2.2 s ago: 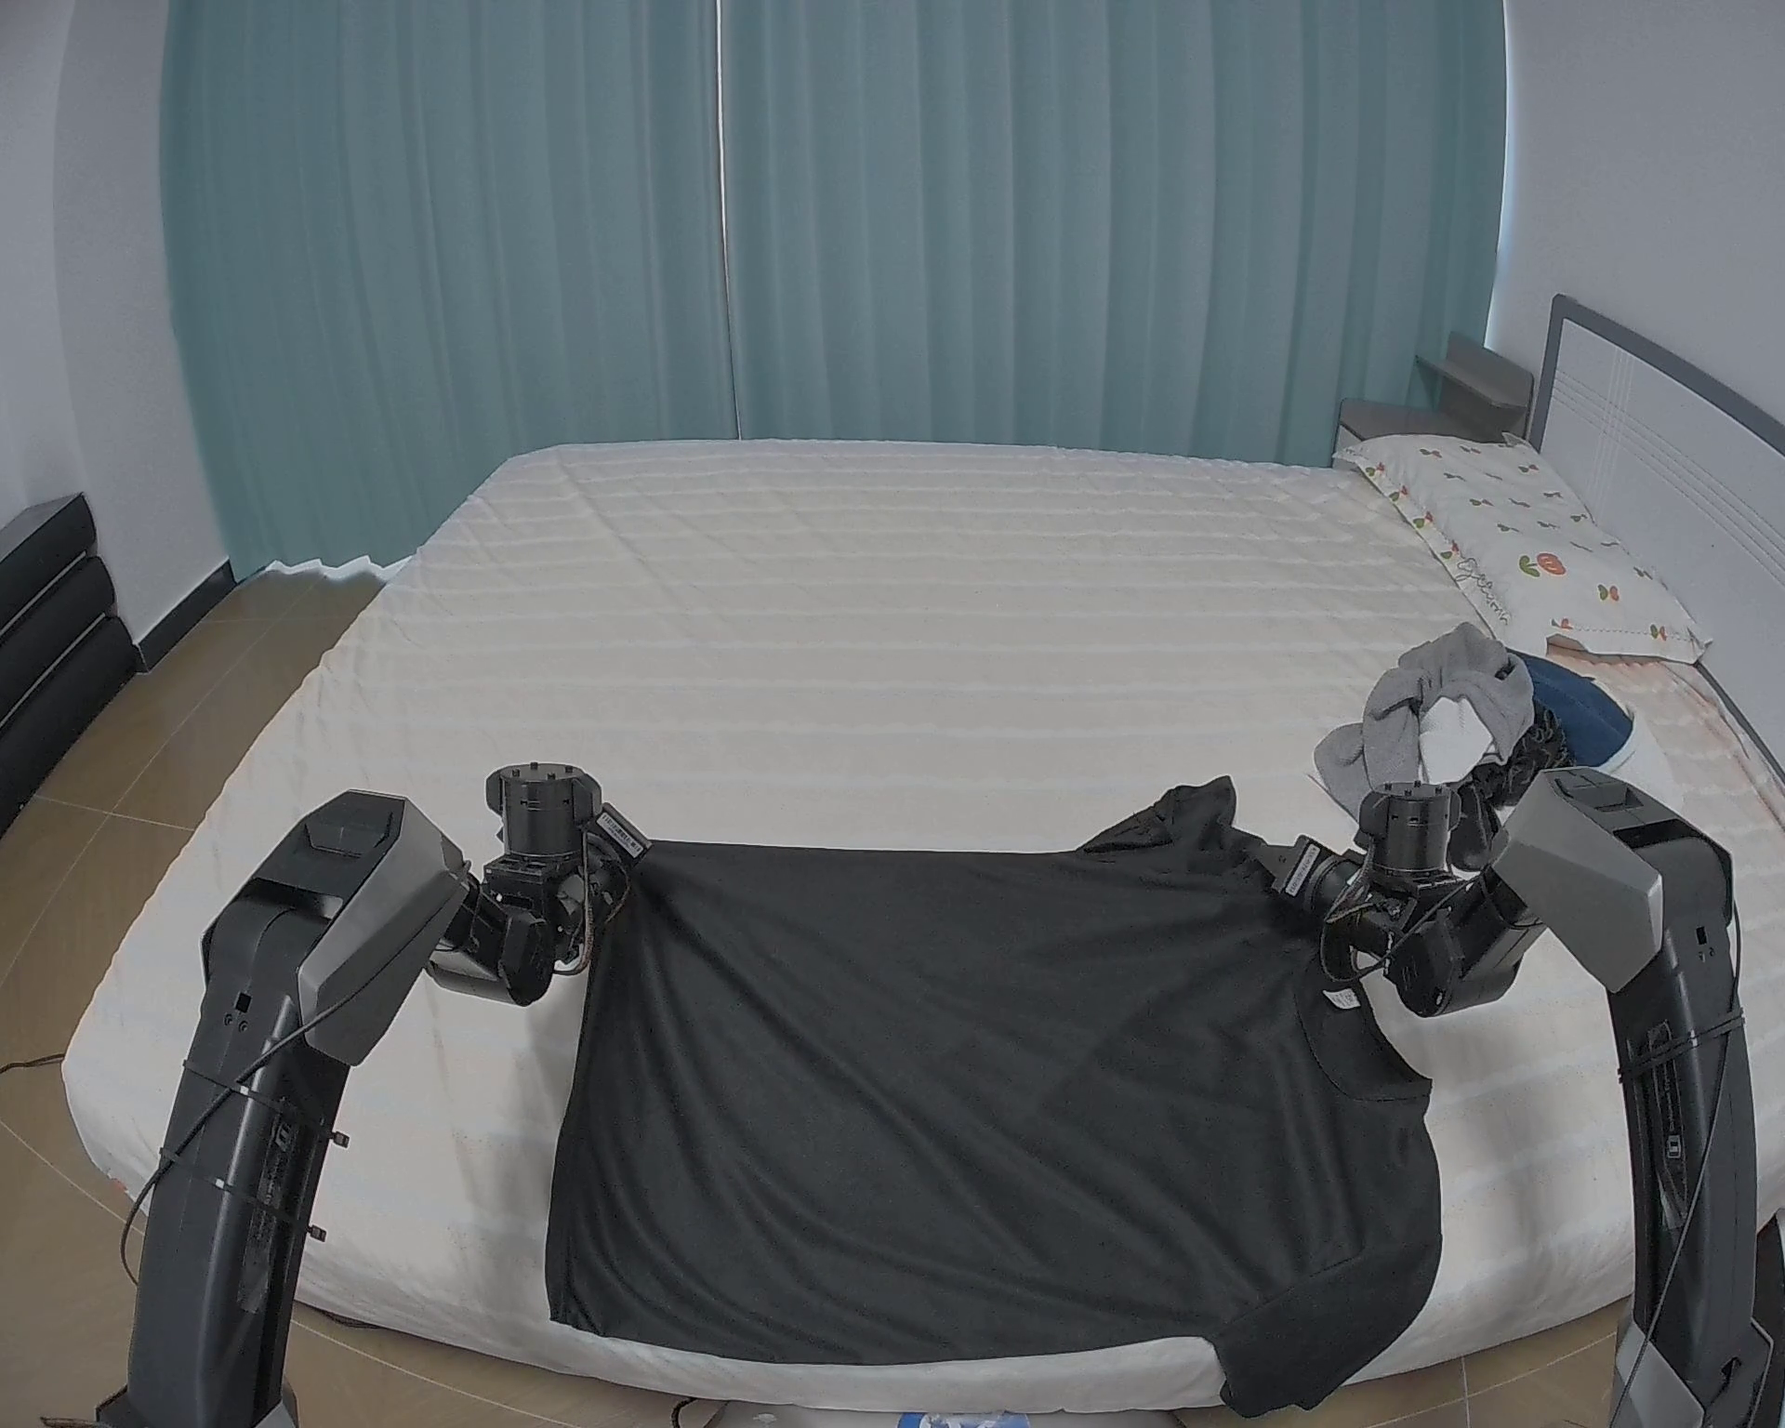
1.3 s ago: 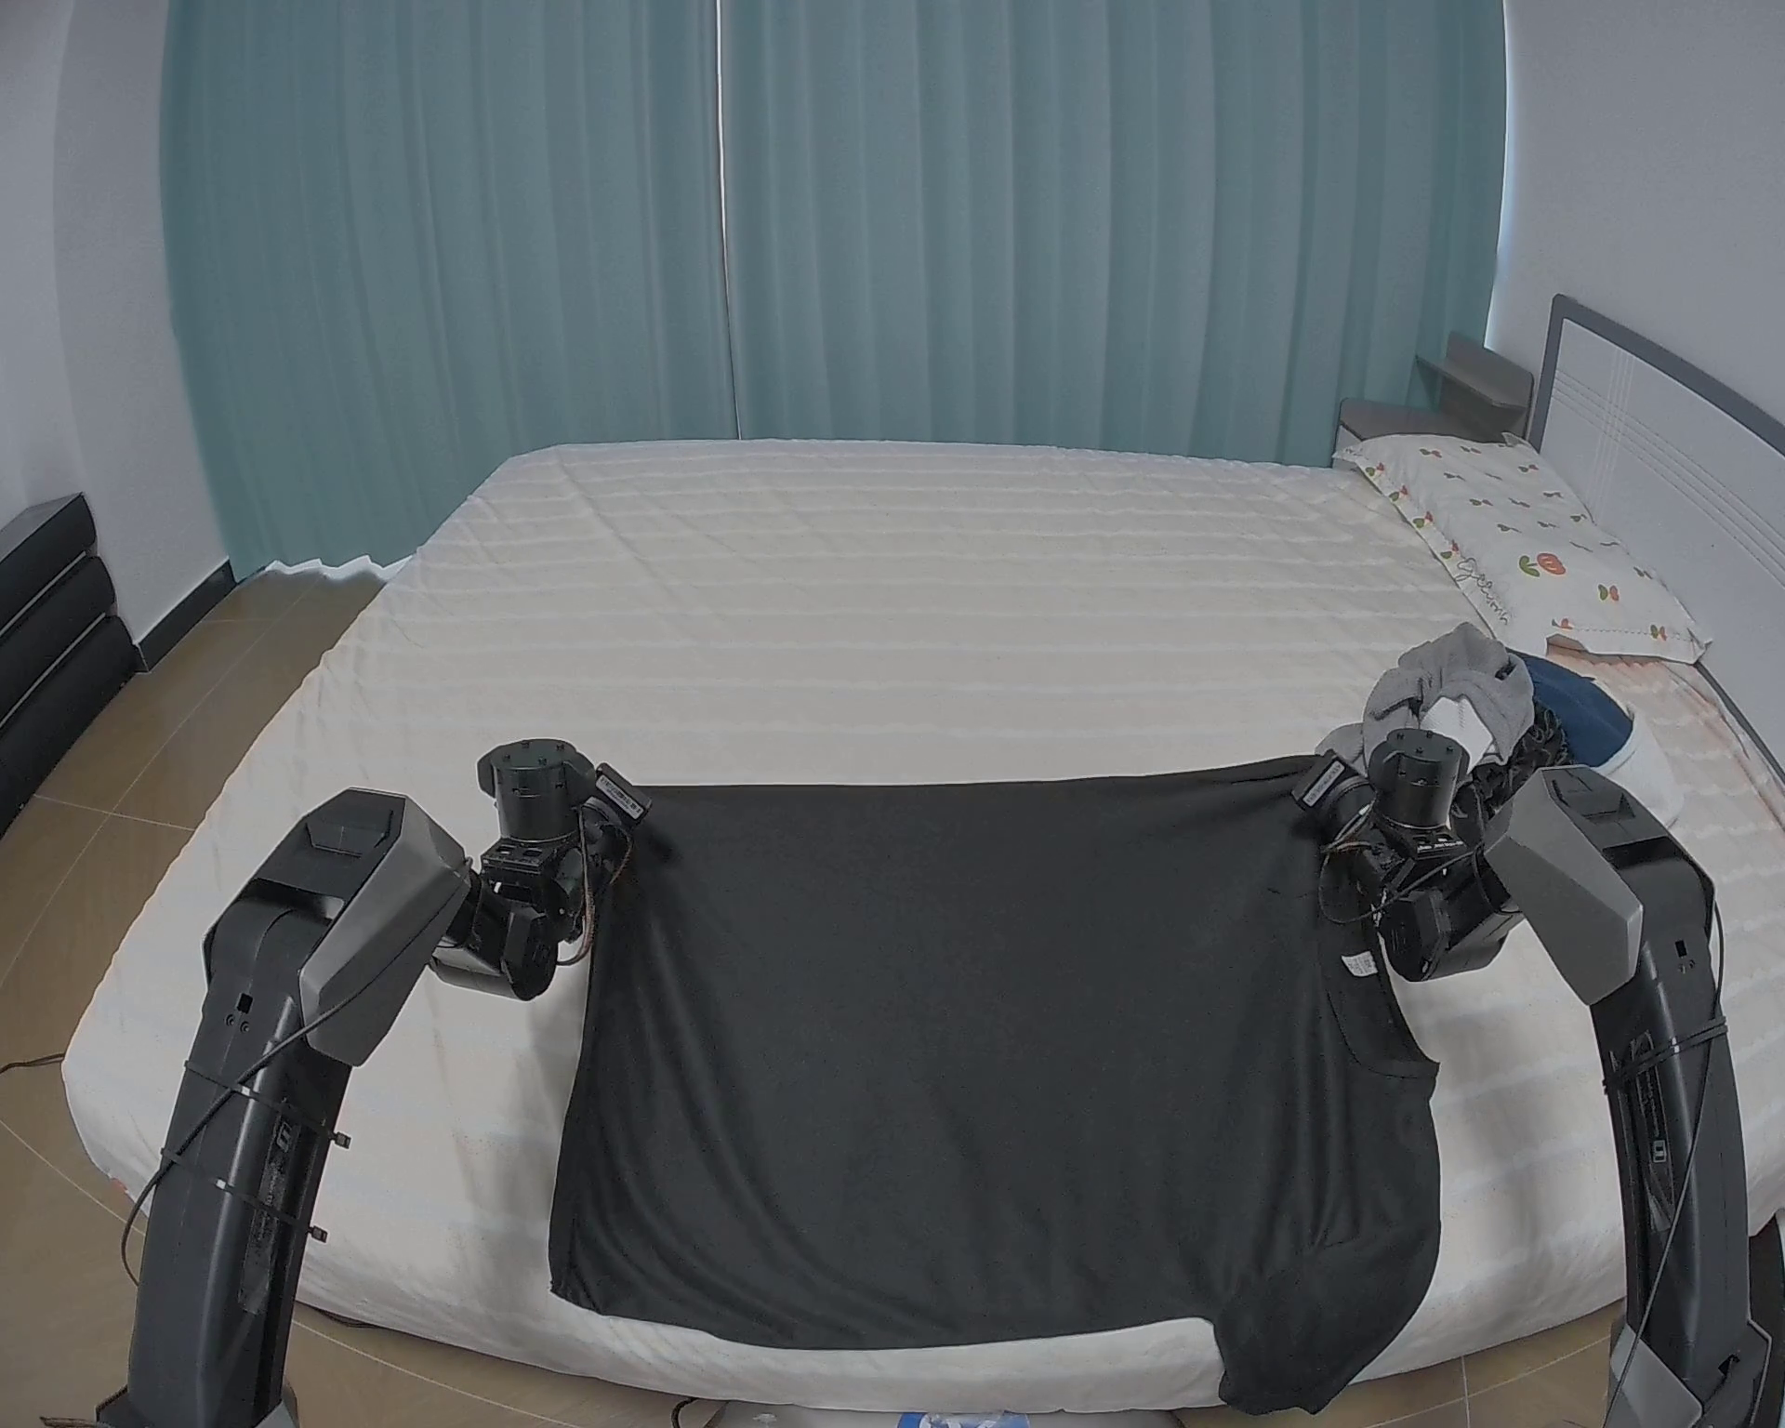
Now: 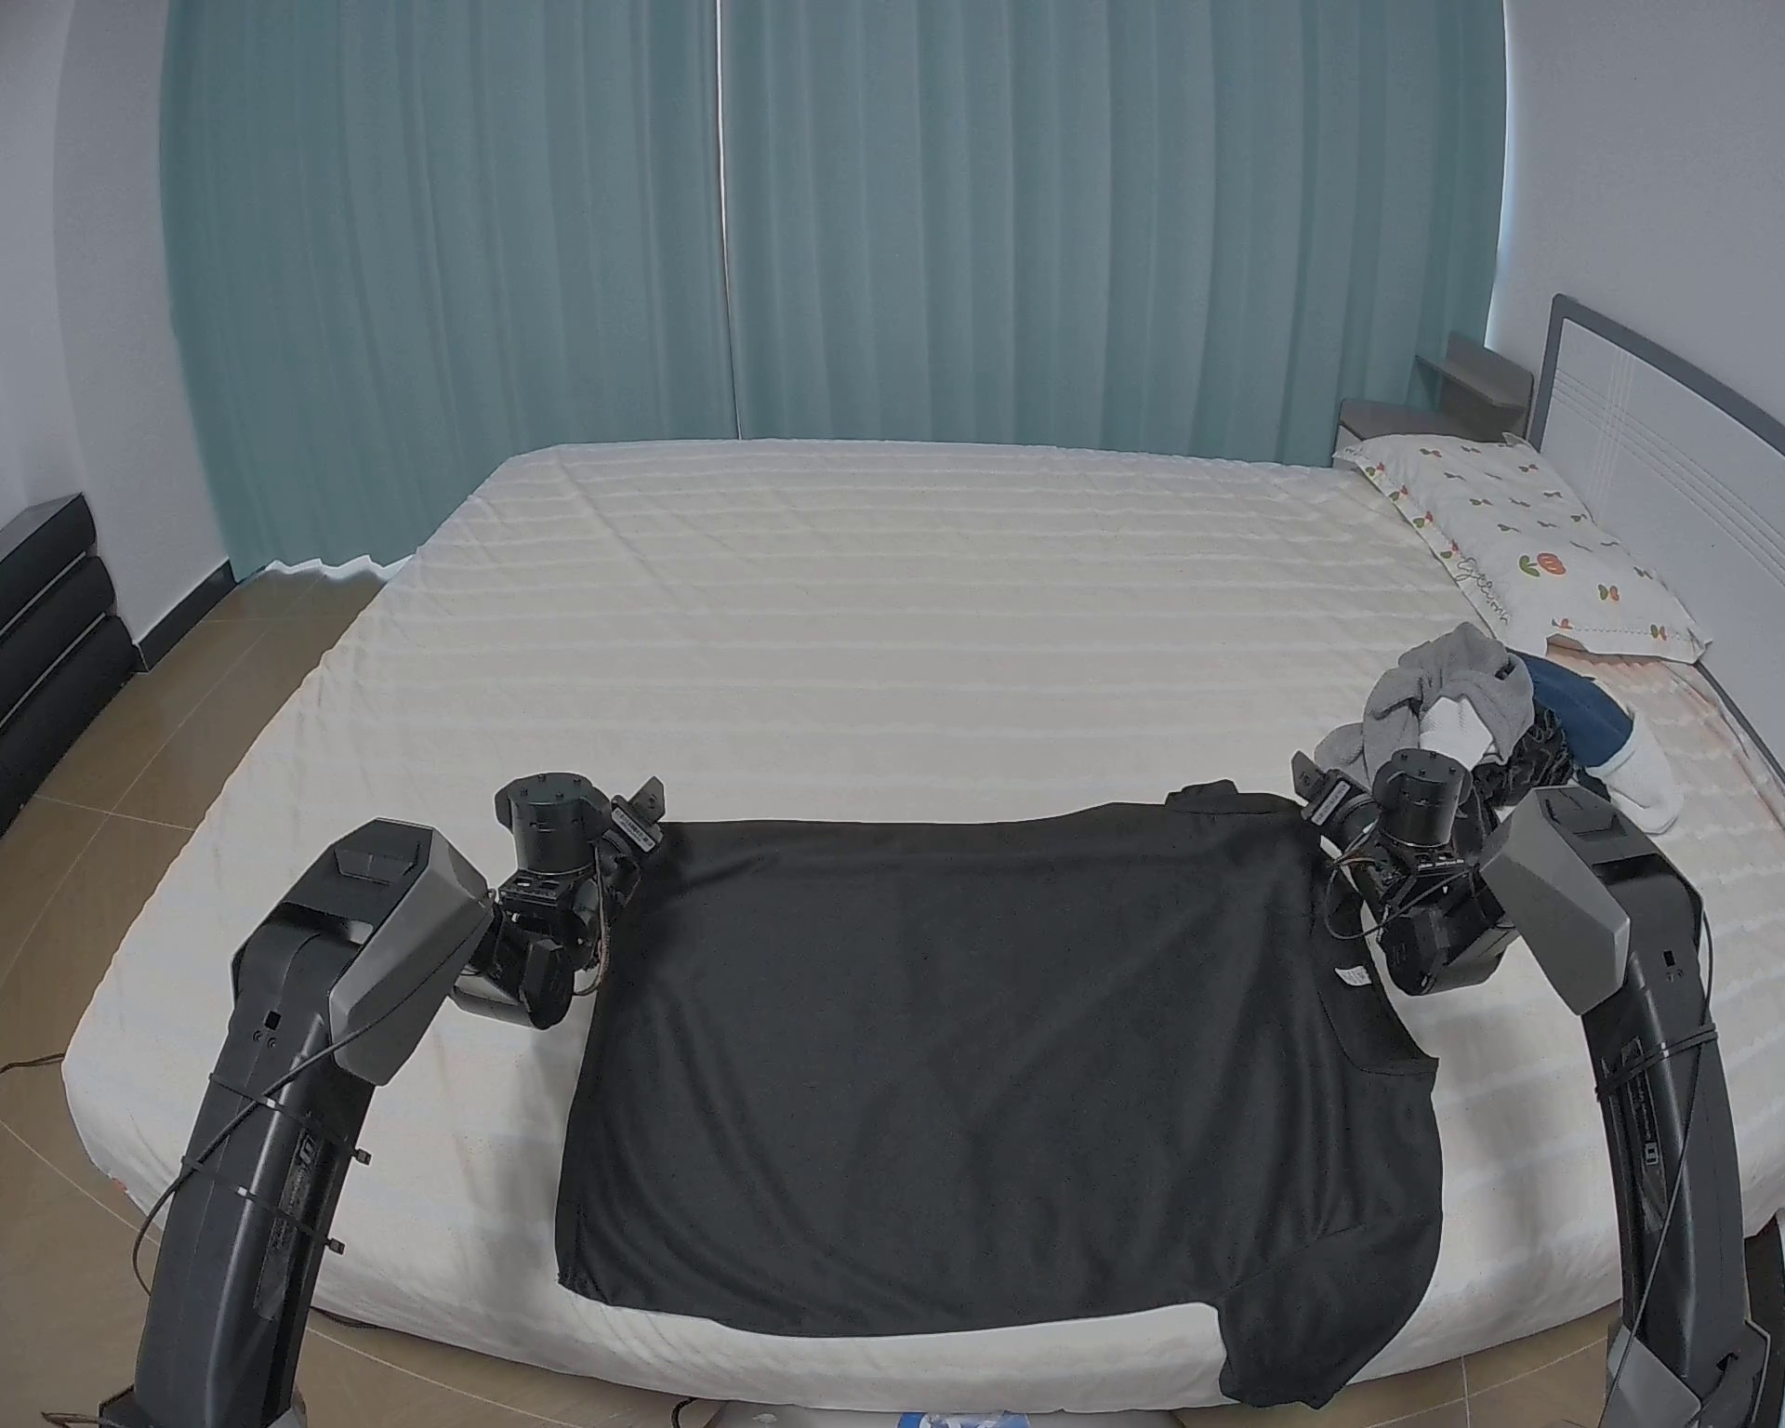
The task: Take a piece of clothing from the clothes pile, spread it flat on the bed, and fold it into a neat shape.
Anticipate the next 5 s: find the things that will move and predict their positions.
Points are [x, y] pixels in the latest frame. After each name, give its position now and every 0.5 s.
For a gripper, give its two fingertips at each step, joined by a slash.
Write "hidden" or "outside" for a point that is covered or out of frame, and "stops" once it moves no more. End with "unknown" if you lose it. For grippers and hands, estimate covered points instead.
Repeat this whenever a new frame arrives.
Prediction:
black T-shirt: [1015, 1074] [1015, 1074] [1015, 1074] [1015, 1074] [1015, 1038] [1015, 996] stops
robot's left gripper: [581, 850]/[649, 785] [538, 841]/[605, 766] [533, 948]/[606, 868] [558, 1132]/[629, 1051] [566, 1163]/[638, 1086] [559, 1159]/[634, 1083] [571, 1175]/[665, 1117] [565, 1174]/[664, 1124] [580, 1182]/[586, 1179] [557, 1193]/[563, 1191] [540, 1201]/[643, 1161]
robot's right gripper: [1311, 750]/[1382, 801] [1342, 736]/[1417, 792] [1367, 858]/[1448, 911] [1381, 1072]/[1463, 1119] [1382, 1115]/[1466, 1153] stops

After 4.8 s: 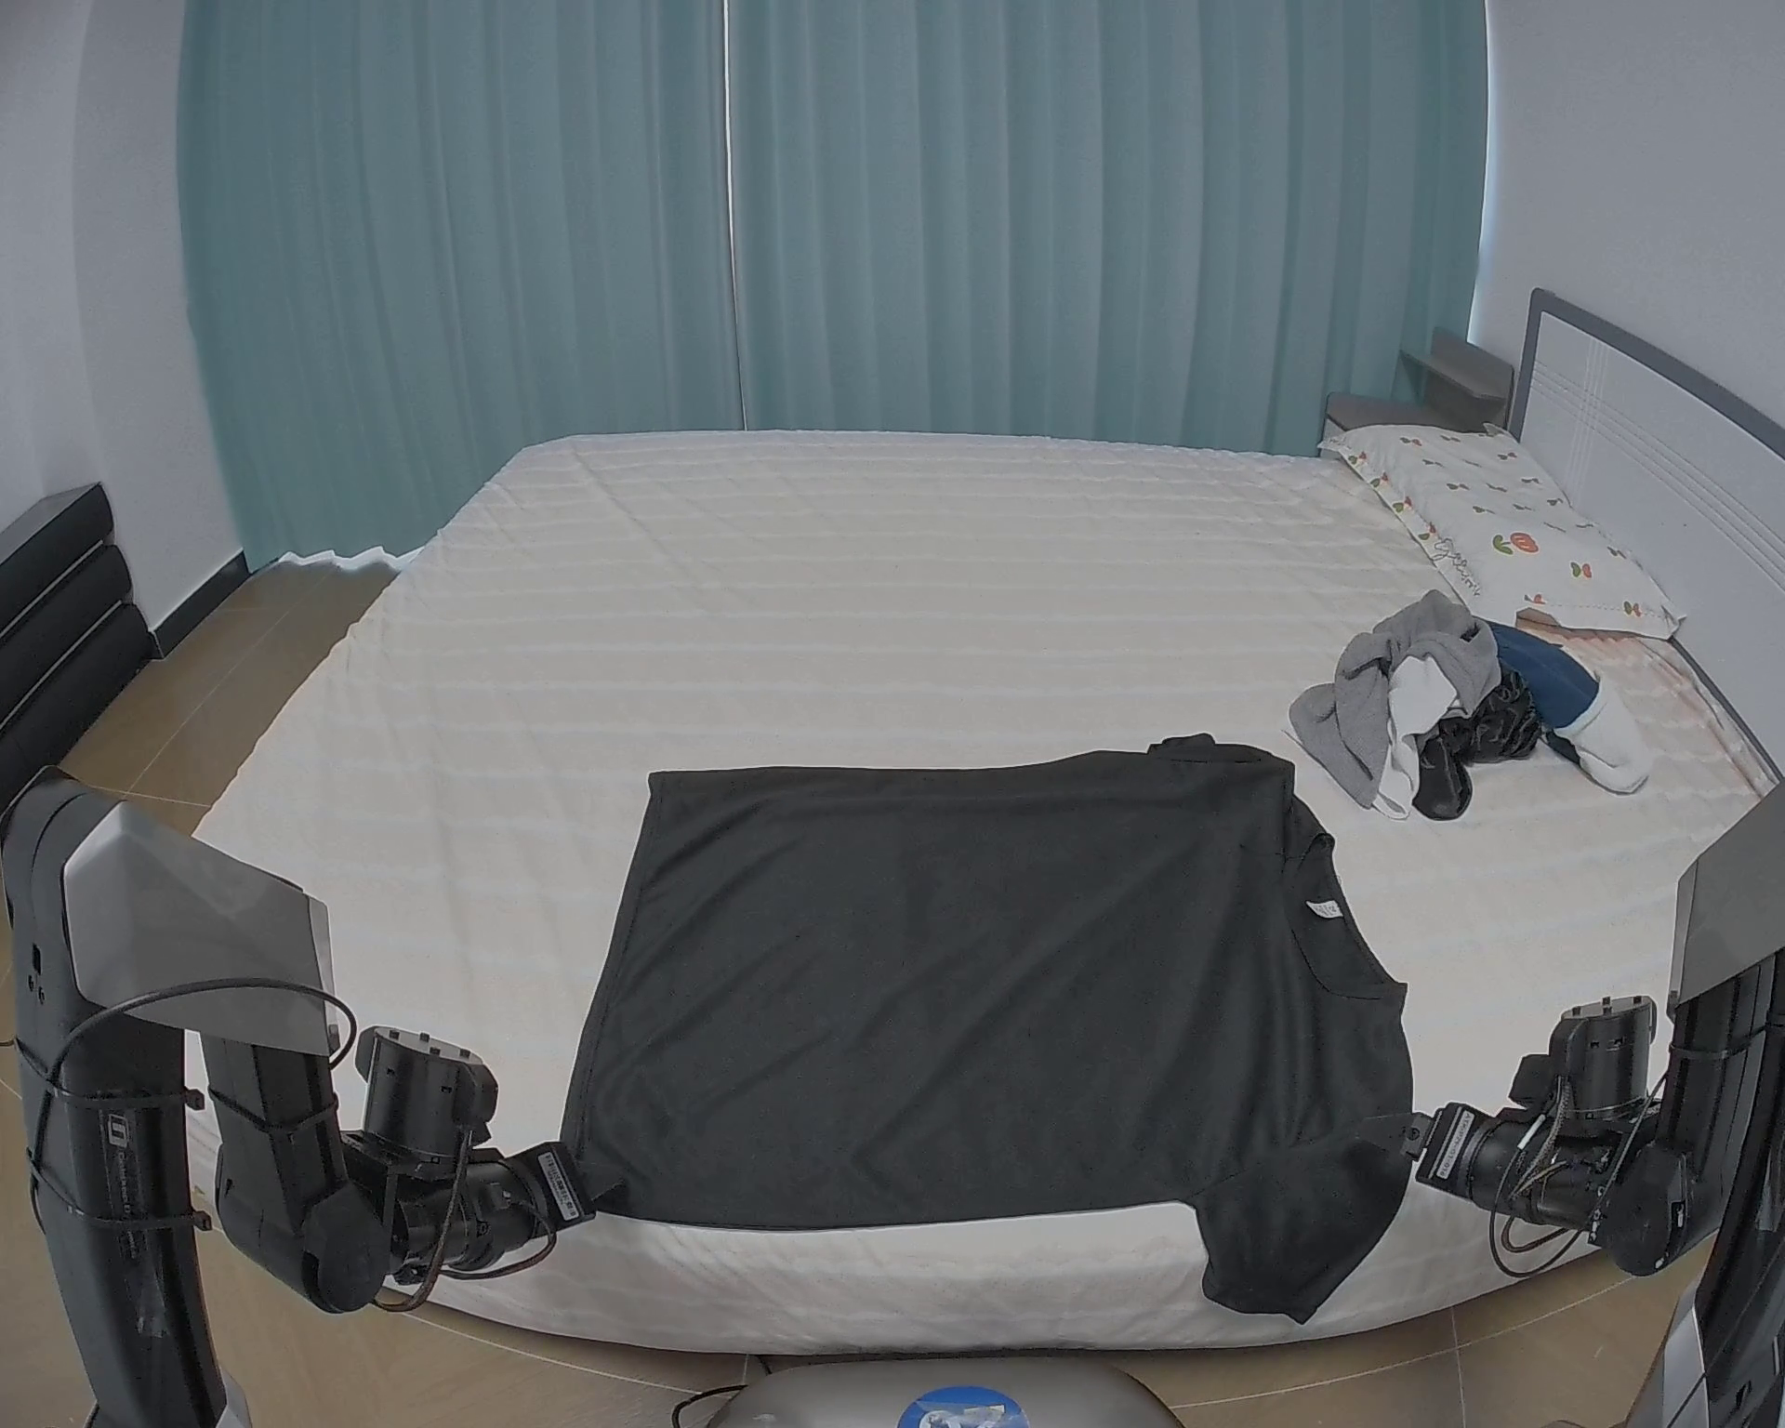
robot's left gripper: [548, 1199]/[611, 1175] [555, 1185]/[658, 1145] [580, 1186]/[666, 1151] [601, 1165]/[606, 1161] [595, 1147]/[600, 1143] [593, 1126]/[597, 1121] stops
robot's right gripper: [1370, 1116]/[1452, 1153] [1369, 1117]/[1452, 1153] [1369, 1113]/[1451, 1150] [1367, 1113]/[1449, 1151] [1360, 1105]/[1442, 1143] [1351, 1080]/[1435, 1118] [1336, 1058]/[1419, 1101] [1383, 1030]/[1387, 1033] [1367, 966]/[1392, 987] [1373, 997]/[1437, 1052] [1330, 1075]/[1404, 1112]

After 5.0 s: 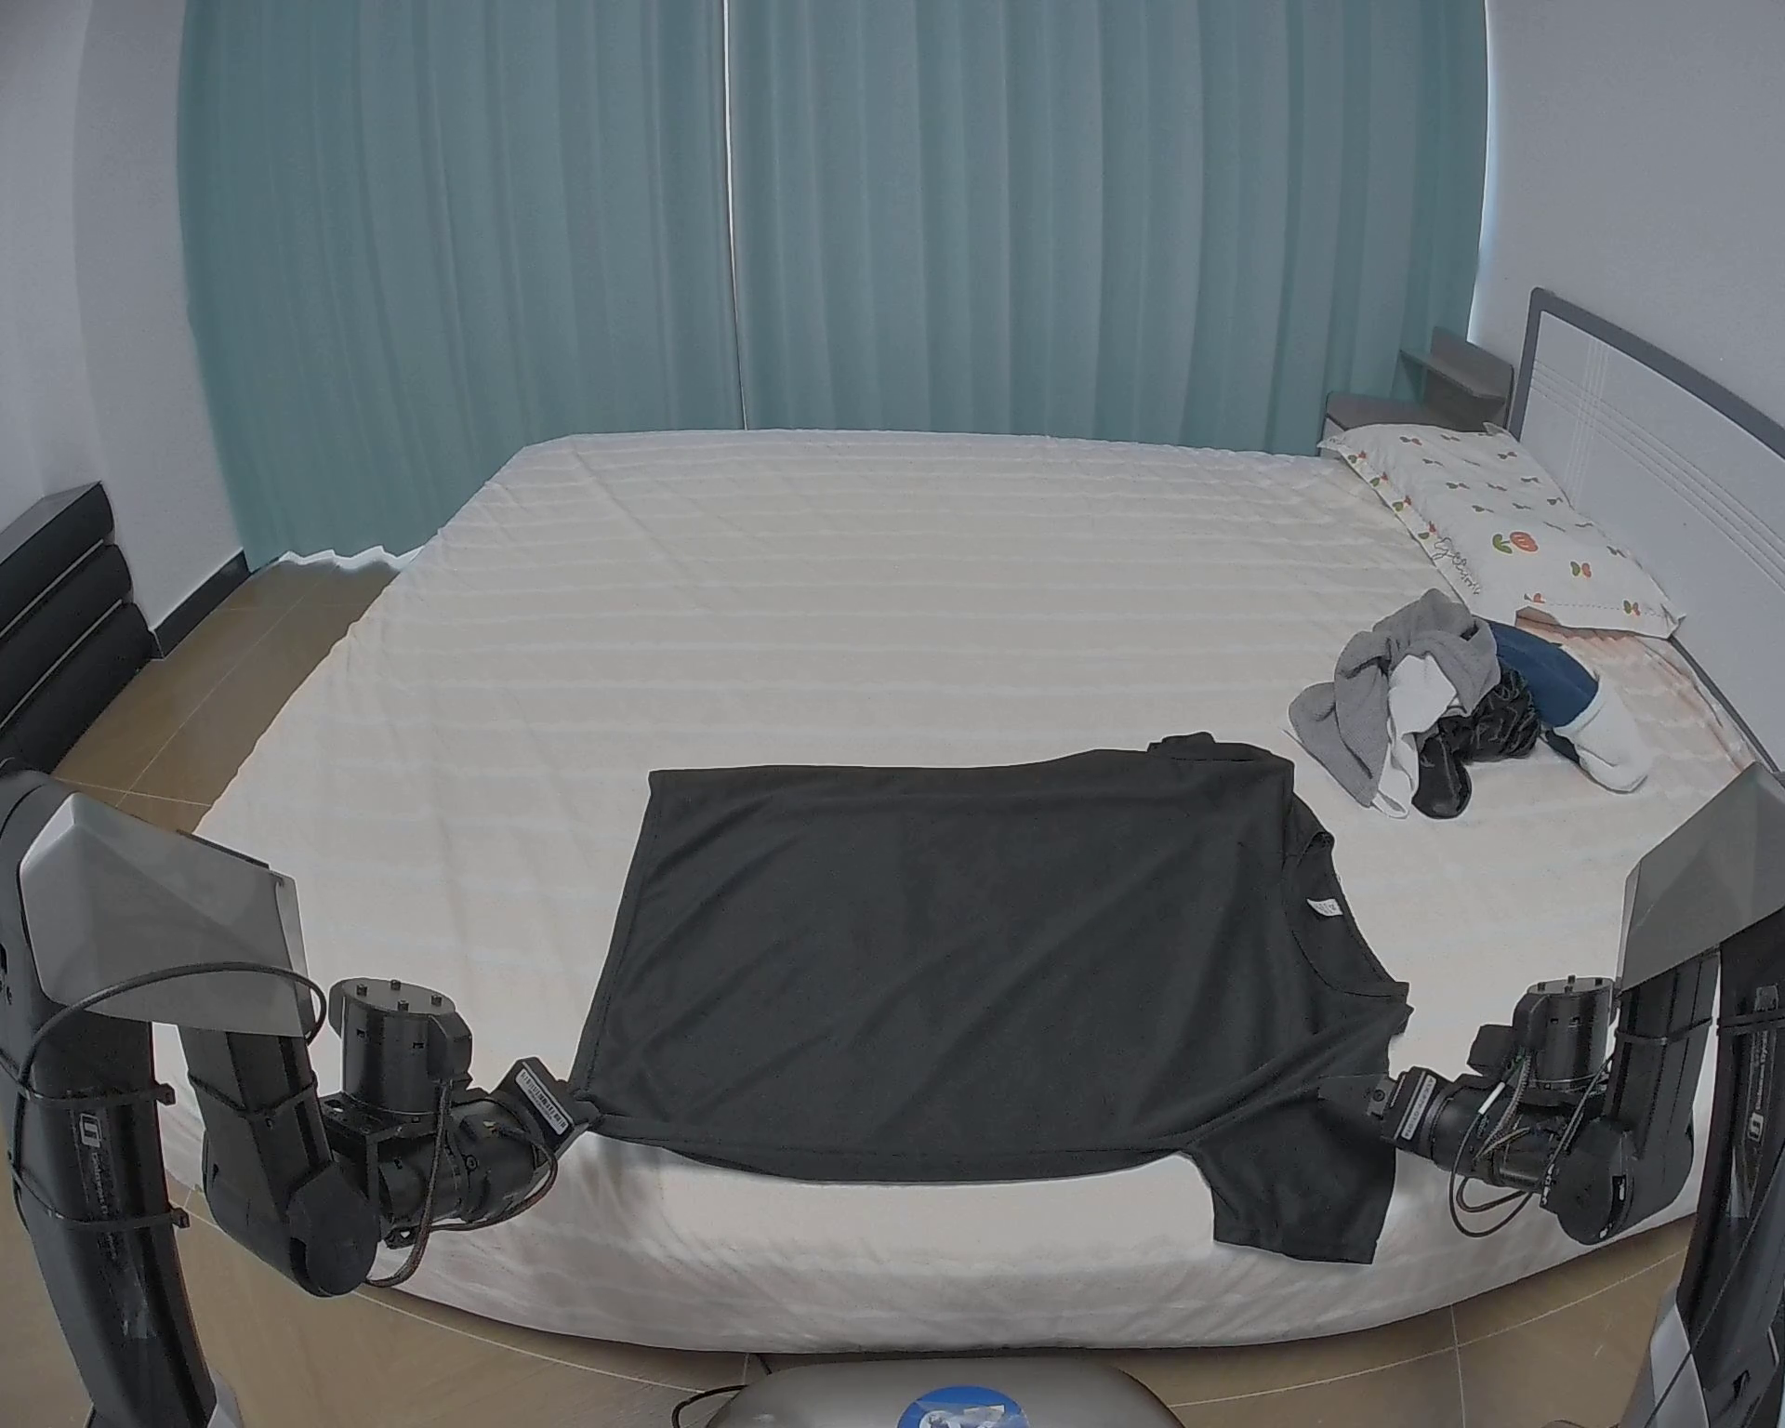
black T-shirt: [1010, 973] [1010, 973] [1012, 973] [1012, 977] [1010, 996] [1010, 1024] [1010, 1051] [1004, 1085] [1007, 1071] [1010, 1026] [1010, 1019]
robot's left gripper: [591, 1115]/[595, 1110] [591, 1113]/[595, 1108] [589, 1110]/[593, 1105] [561, 1119]/[566, 1115] [543, 1154]/[549, 1151] [526, 1203]/[532, 1202] [516, 1235]/[523, 1234] [505, 1289]/[512, 1289] [508, 1243]/[515, 1243] [512, 1156]/[518, 1154] [532, 1093]/[537, 1089]
robot's right gripper: [1330, 1075]/[1404, 1112] [1332, 1096]/[1383, 1121] [1392, 1132]/[1396, 1133] [1427, 1136]/[1431, 1137] [1437, 1178]/[1441, 1178] [1450, 1224]/[1455, 1224] [1471, 1231]/[1476, 1230] [1477, 1262]/[1482, 1261] [1477, 1242]/[1482, 1241] [1467, 1128]/[1471, 1130] [1454, 1080]/[1457, 1082]

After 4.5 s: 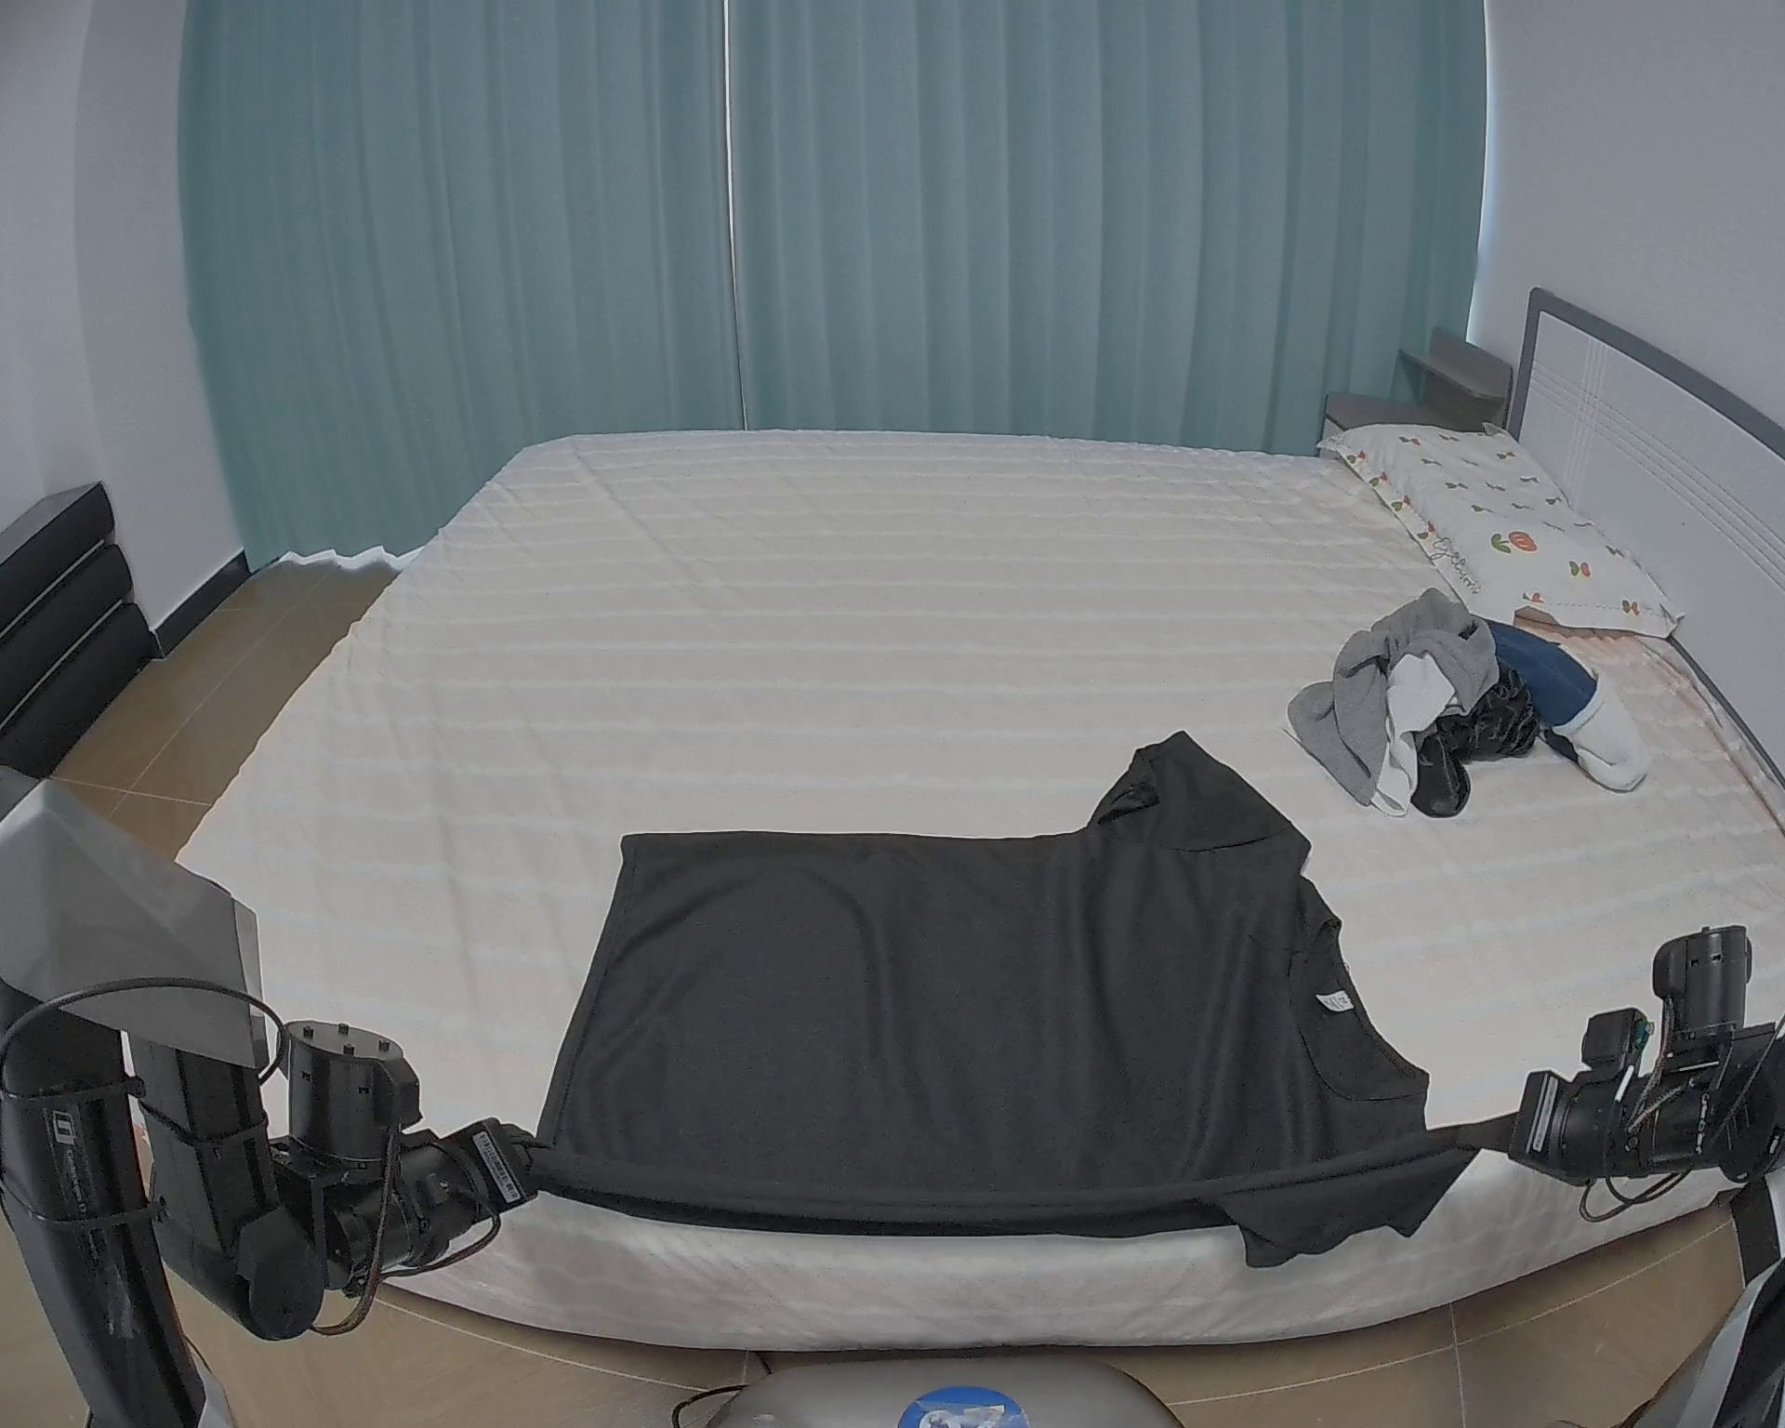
robot's left gripper: [512, 1156]/[518, 1154] [532, 1093]/[537, 1089] [546, 1068]/[551, 1063] [563, 1057]/[567, 1053] [566, 1053]/[570, 1049] [568, 1062]/[591, 1039] [548, 1087]/[618, 1007] [539, 1087]/[597, 995] [591, 1083]/[657, 995] [597, 1079]/[668, 997] [595, 1060]/[669, 977]
robot's right gripper: [1467, 1128]/[1471, 1130] [1454, 1080]/[1457, 1082] [1434, 1040]/[1437, 1042] [1409, 1021]/[1413, 1023] [1398, 1007]/[1402, 1010] [1387, 1017]/[1391, 1019] [1358, 981]/[1424, 1035] [1399, 964]/[1455, 1034] [1389, 969]/[1447, 1037] [1370, 985]/[1431, 1051] [1367, 993]/[1428, 1059]

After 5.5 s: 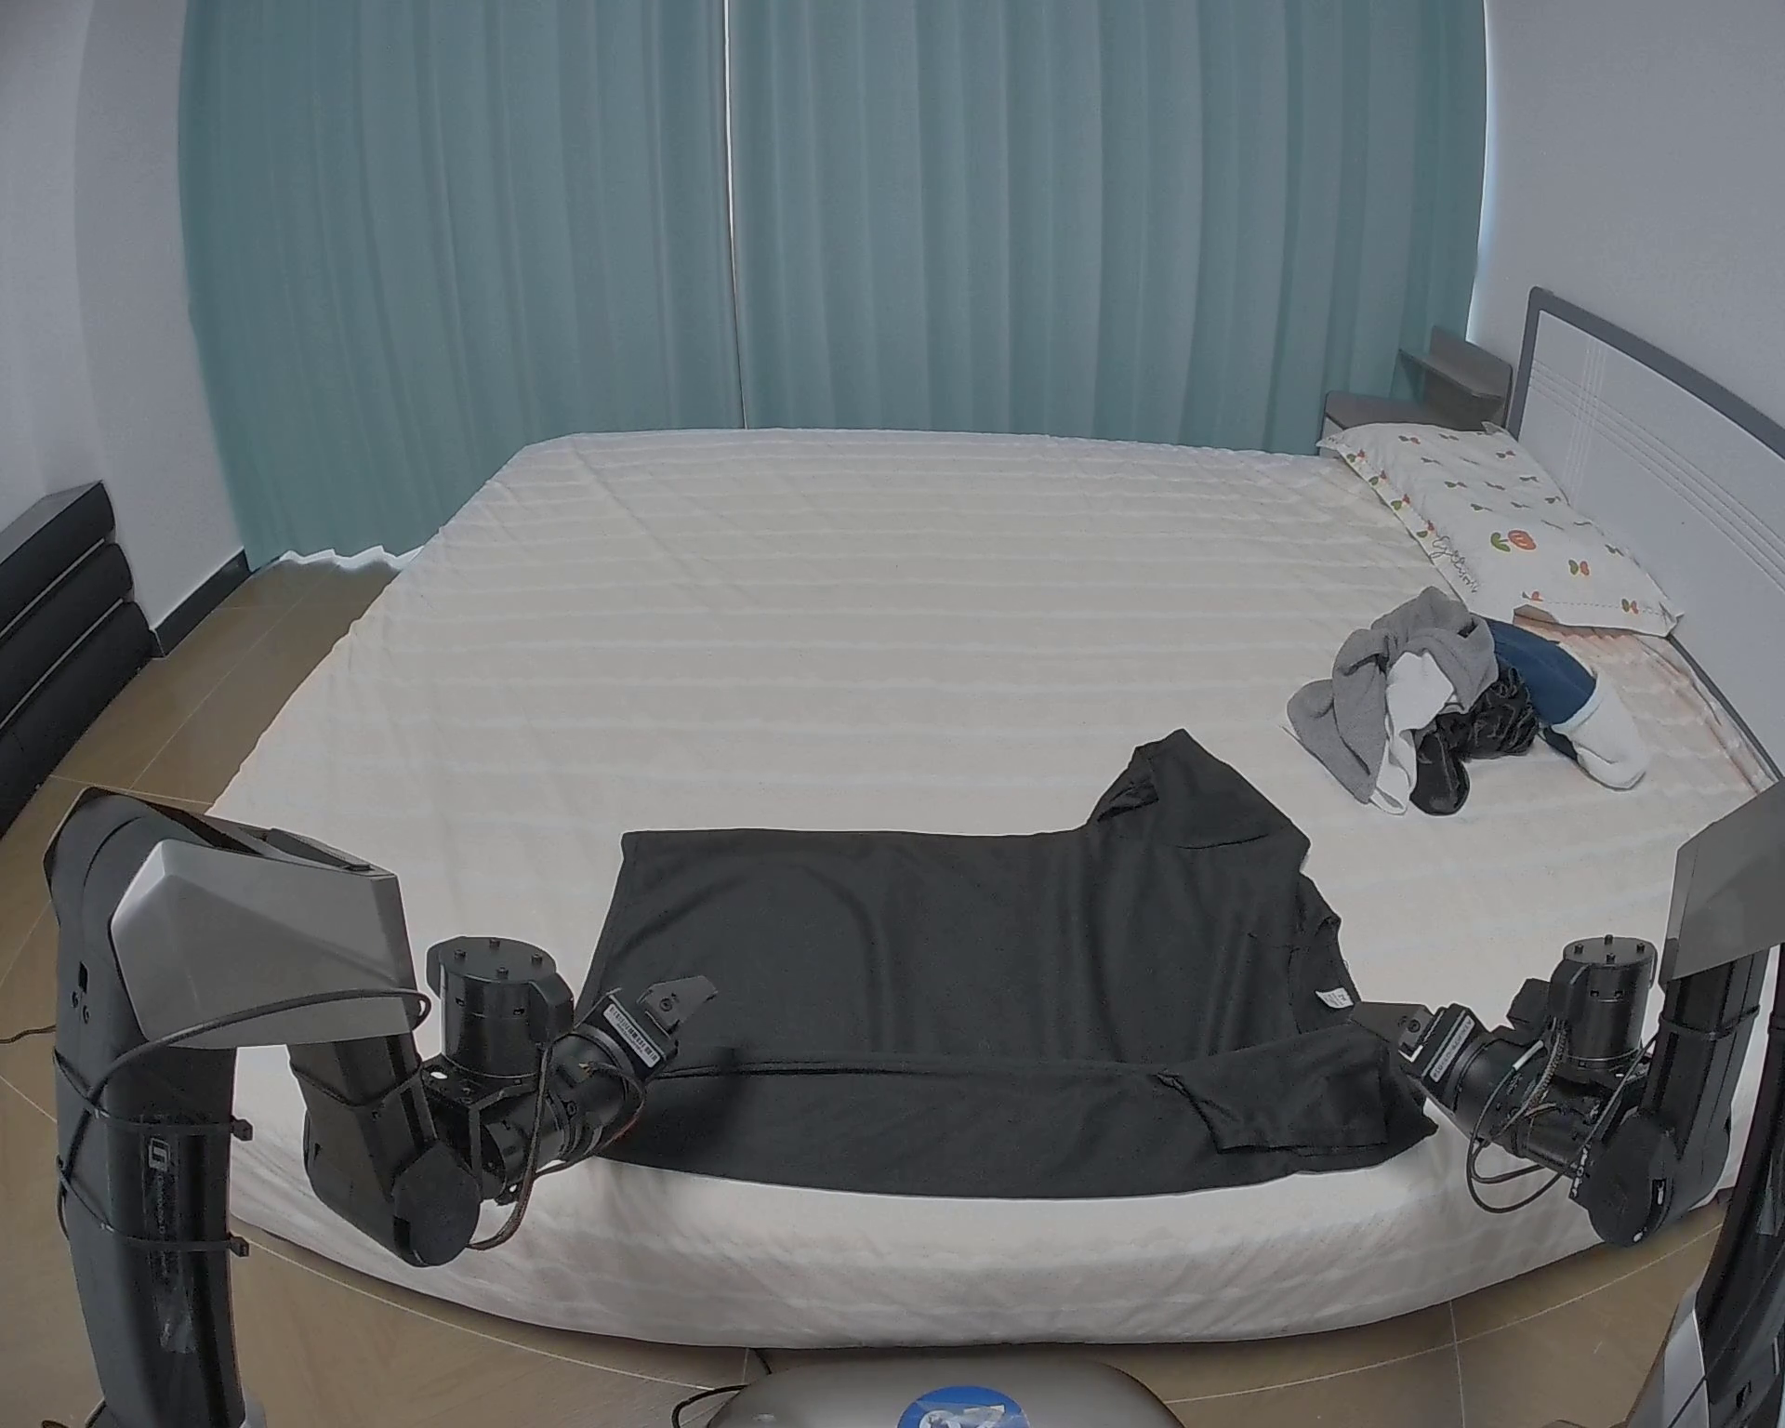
robot's left gripper: [627, 1064]/[703, 985] [618, 1043]/[686, 958] [607, 998]/[666, 907] [560, 973]/[611, 878] [534, 1080]/[604, 998] [528, 1112]/[607, 1040] [546, 1118]/[621, 1044] stops
robot's right gripper: [1362, 1000]/[1425, 1065] [1351, 1013]/[1416, 1076] [1344, 1024]/[1411, 1085] [1344, 1024]/[1411, 1086] [1347, 1032]/[1415, 1091] [1350, 1047]/[1420, 1104] [1286, 1093]/[1363, 1146] [1259, 1083]/[1333, 1141] [1296, 1104]/[1308, 1113] [1299, 1122]/[1303, 1125] [1271, 1106]/[1342, 1149]

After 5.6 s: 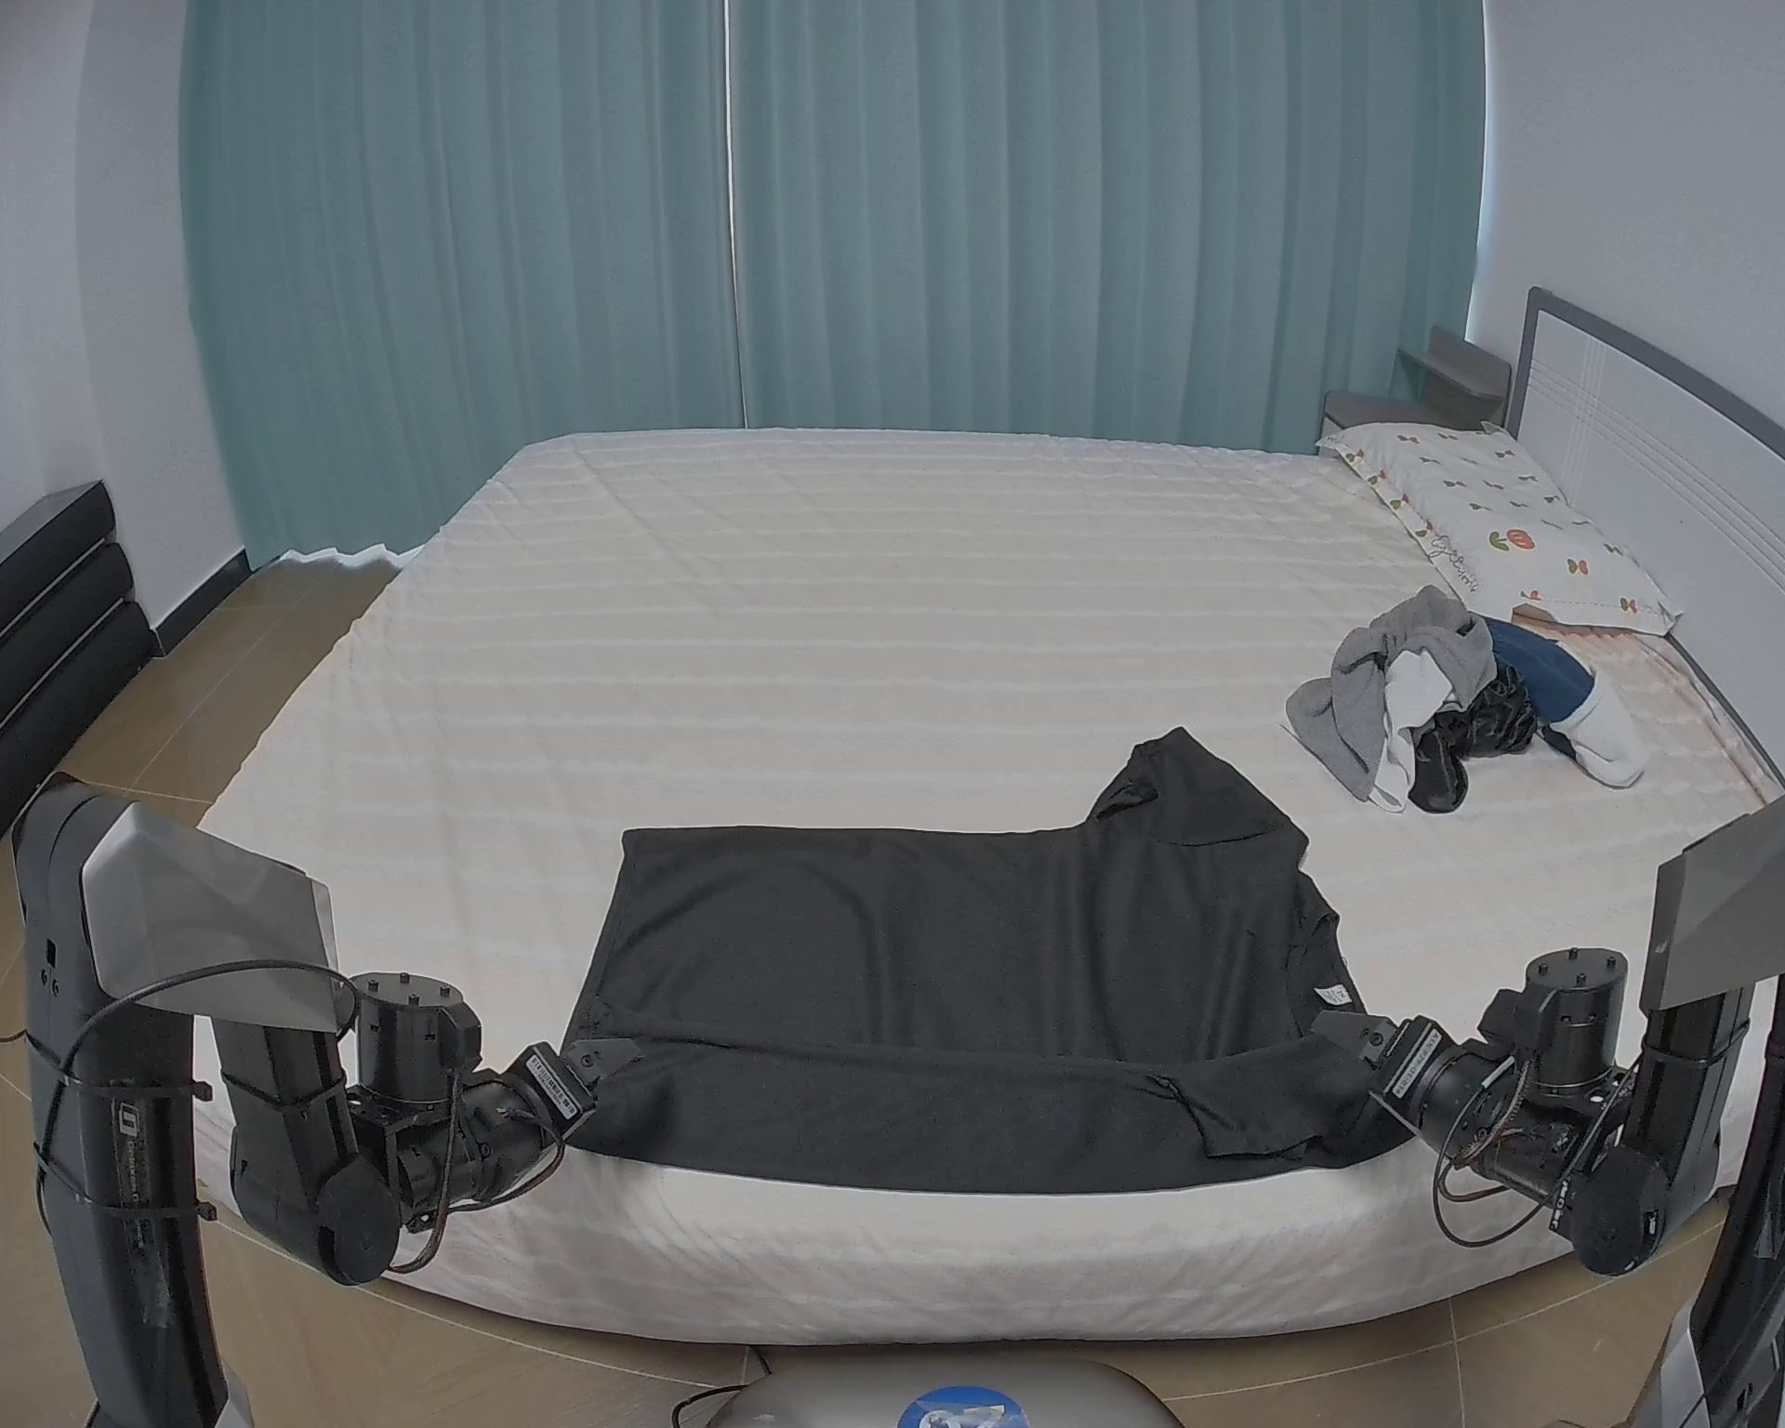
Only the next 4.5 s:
black T-shirt: [1010, 1001] [1010, 1001] [1010, 1001] [1010, 1001] [1010, 1001] [1010, 1016] [1010, 1052] [1004, 1075] [988, 1079] [976, 1082]
robot's left gripper: [557, 1120]/[633, 1048] [557, 1121]/[633, 1049] [557, 1122]/[634, 1050] [557, 1122]/[634, 1050] [557, 1121]/[633, 1048] [547, 1086]/[609, 998] [546, 1079]/[607, 990] [548, 1081]/[609, 992] [548, 1081]/[608, 991] [532, 1012]/[589, 919]
robot's right gripper: [1326, 1010]/[1395, 1075] [1323, 1033]/[1391, 1099] [1362, 1083]/[1365, 1087] [1383, 1063]/[1386, 1066] [1355, 1019]/[1423, 1077] [1389, 978]/[1449, 1046] [1387, 981]/[1448, 1048] [1385, 985]/[1445, 1052] [1376, 994]/[1438, 1059] [1364, 1005]/[1428, 1069]

